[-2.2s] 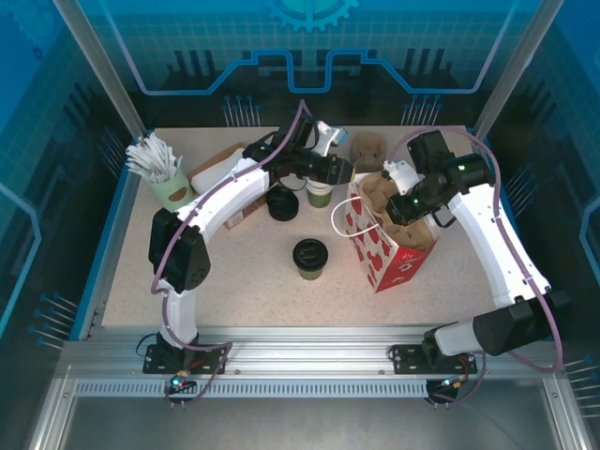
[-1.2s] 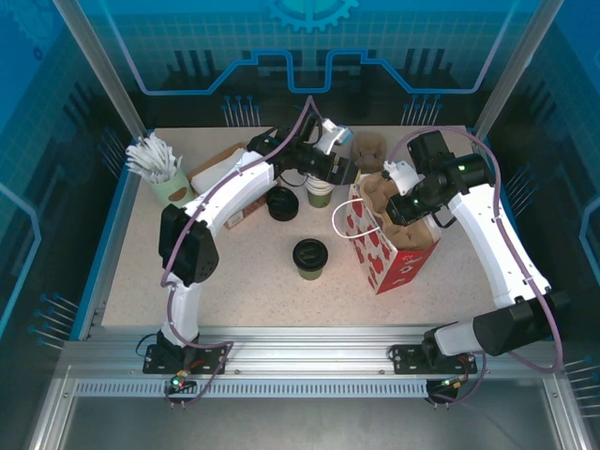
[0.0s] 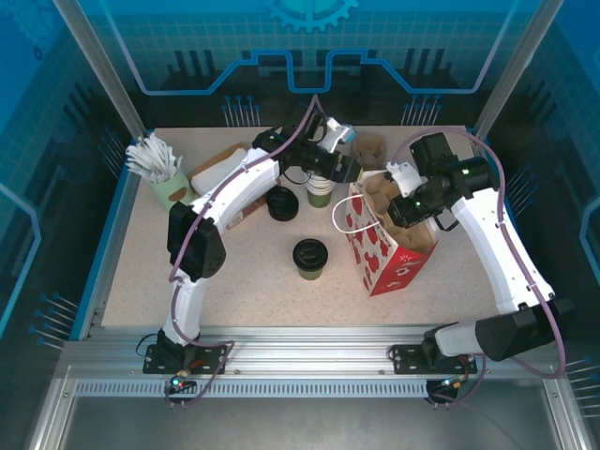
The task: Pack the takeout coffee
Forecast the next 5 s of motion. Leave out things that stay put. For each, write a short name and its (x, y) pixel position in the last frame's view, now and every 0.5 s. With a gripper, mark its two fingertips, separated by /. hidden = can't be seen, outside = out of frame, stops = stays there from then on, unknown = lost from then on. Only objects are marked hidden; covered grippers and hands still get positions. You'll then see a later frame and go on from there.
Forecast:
red and white heart-print paper bag: (388, 233) (388, 234) (389, 233) (389, 232) (388, 232) (386, 232) (381, 229) (375, 226) (371, 219) stops
brown pulp cup carrier: (397, 215) (397, 215) (396, 217) (393, 220) (390, 224) (387, 228) hidden hidden hidden hidden hidden
robot's left gripper: (348, 172)/(360, 176) (346, 173)/(358, 177) (344, 174)/(357, 178) (337, 162)/(357, 168) (310, 159)/(333, 167) (294, 168)/(319, 175) (289, 172)/(314, 180) (286, 175)/(312, 182) (285, 176)/(310, 183) stops
robot's right gripper: (395, 217)/(400, 215) (394, 219)/(399, 216) (394, 219)/(399, 216) (390, 221)/(395, 219) (383, 224)/(388, 222) (378, 233)/(384, 230) (371, 245)/(377, 242) (362, 247)/(369, 243) (358, 240)/(366, 236) (355, 243)/(371, 233) (356, 227)/(376, 214)

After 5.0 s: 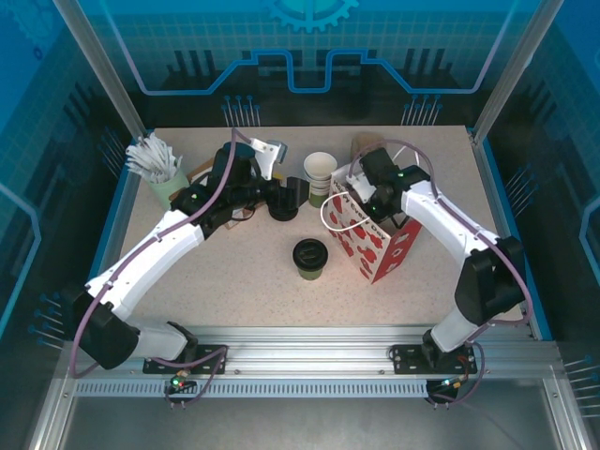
green coffee cup with black lid: (310, 259) (310, 259) (310, 259) (310, 259) (310, 259) (310, 259) (310, 259) (310, 259) (310, 259) (301, 258) (272, 242)
robot's left gripper: (282, 179)/(308, 186) (279, 178)/(304, 185) (264, 184)/(289, 188) (220, 213)/(243, 206) (221, 231)/(247, 224) (223, 233)/(248, 226) (225, 233)/(249, 226) (226, 233)/(250, 227) (227, 234)/(251, 228) (226, 234)/(249, 227) (203, 221)/(231, 214)
robot's right gripper: (356, 224)/(376, 211) (357, 196)/(378, 181) (350, 184)/(372, 167) (282, 250)/(295, 222) (295, 260)/(311, 231) (302, 266)/(317, 239) (303, 266)/(317, 241) (305, 265)/(318, 243) (305, 265)/(317, 244) (304, 264)/(315, 245) (265, 253)/(274, 231)

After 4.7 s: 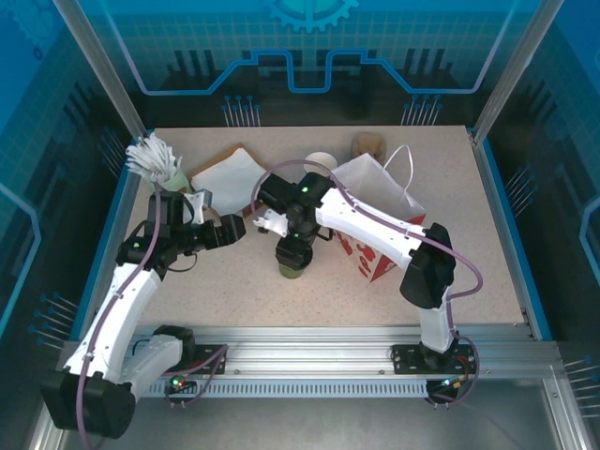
green coffee cup with black lid: (294, 258) (257, 232) (303, 214) (349, 197) (385, 187) (388, 201) (387, 210) (386, 215) stops
robot's left gripper: (218, 233)/(244, 226) (196, 210)/(226, 203) (219, 186)/(246, 183) (276, 165)/(303, 170) (288, 168)/(313, 176) (286, 173)/(311, 182) (285, 177)/(310, 186) (284, 180)/(309, 189) (284, 181)/(309, 190) (283, 183)/(308, 192) (305, 172)/(326, 179)
robot's right gripper: (291, 262)/(301, 242) (262, 238)/(272, 215) (324, 186)/(341, 166) (398, 180)/(422, 165) (386, 189)/(408, 177) (384, 204)/(405, 193) (379, 209)/(398, 199) (379, 217)/(398, 207) (378, 221)/(396, 211) stops

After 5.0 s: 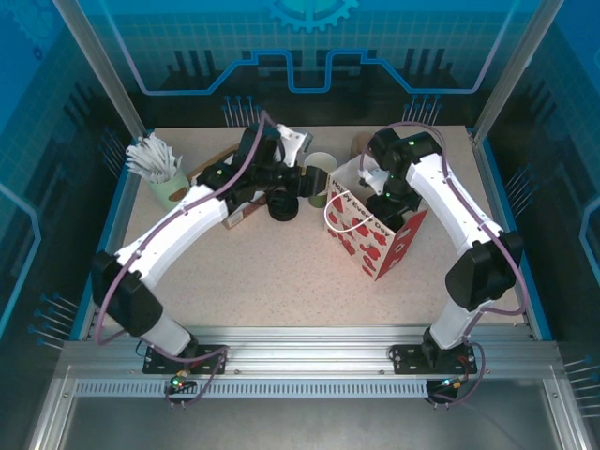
robot's left gripper: (305, 171)/(326, 179) (333, 162)/(345, 167) (340, 167)/(344, 169) (338, 173)/(339, 173) stops
robot's right gripper: (377, 226)/(395, 215) (377, 225)/(395, 215) (378, 225)/(395, 215) (377, 225)/(394, 214) (374, 227)/(390, 215) (369, 230)/(385, 217) (370, 235)/(385, 222) stops

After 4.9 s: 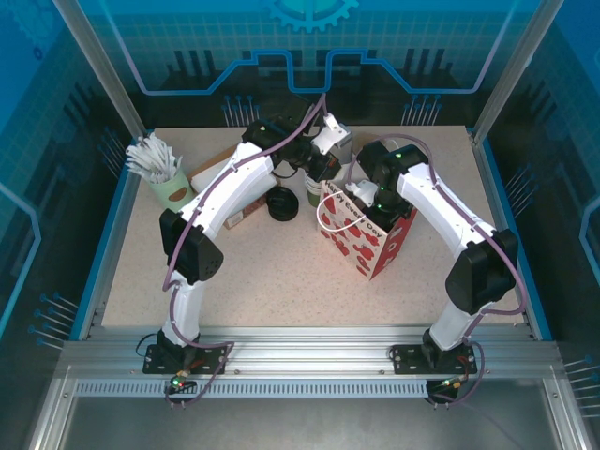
green coffee cup with black lid: (376, 225) (376, 225) (377, 225) (377, 225) (377, 227) (377, 228) (377, 231) hidden hidden (375, 238) (375, 239)
robot's right gripper: (370, 235)/(385, 223) (370, 235)/(385, 223) (371, 235)/(386, 223) (371, 235)/(386, 222) (372, 237)/(387, 224) (372, 237)/(387, 224) (371, 239)/(386, 227) (371, 243)/(386, 231) (367, 242)/(388, 226) (365, 229)/(388, 212) (368, 213)/(393, 195)

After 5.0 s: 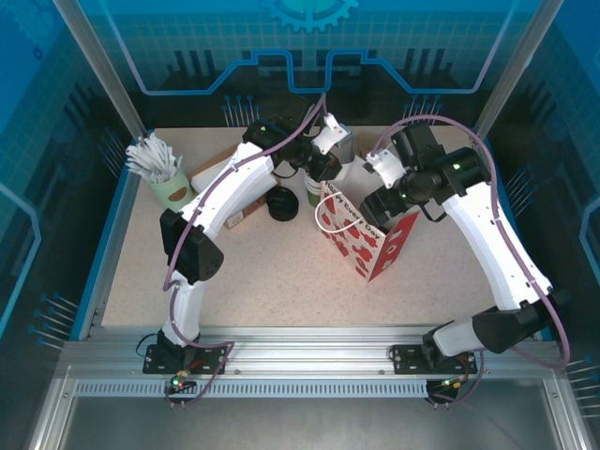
white paper-wrapped straw: (160, 168) hidden hidden hidden hidden (166, 164) (235, 151) (296, 151) (341, 177) hidden hidden
robot's left gripper: (337, 171)/(339, 172) (329, 157)/(345, 168) (191, 143)/(214, 138) (159, 157)/(179, 151) (170, 155)/(173, 154) (156, 142)/(157, 142) (186, 112)/(186, 112) (305, 143)/(305, 143) (338, 158)/(339, 158) (326, 150)/(343, 157) (175, 144)/(200, 137)
robot's right gripper: (368, 212)/(393, 194) (354, 204)/(379, 181) (299, 218)/(318, 187) (290, 223)/(306, 192) (288, 224)/(304, 193) (289, 224)/(306, 193) (327, 185)/(354, 157) (405, 177)/(444, 162) (399, 190)/(436, 175) (369, 199)/(399, 181) (307, 212)/(329, 181)

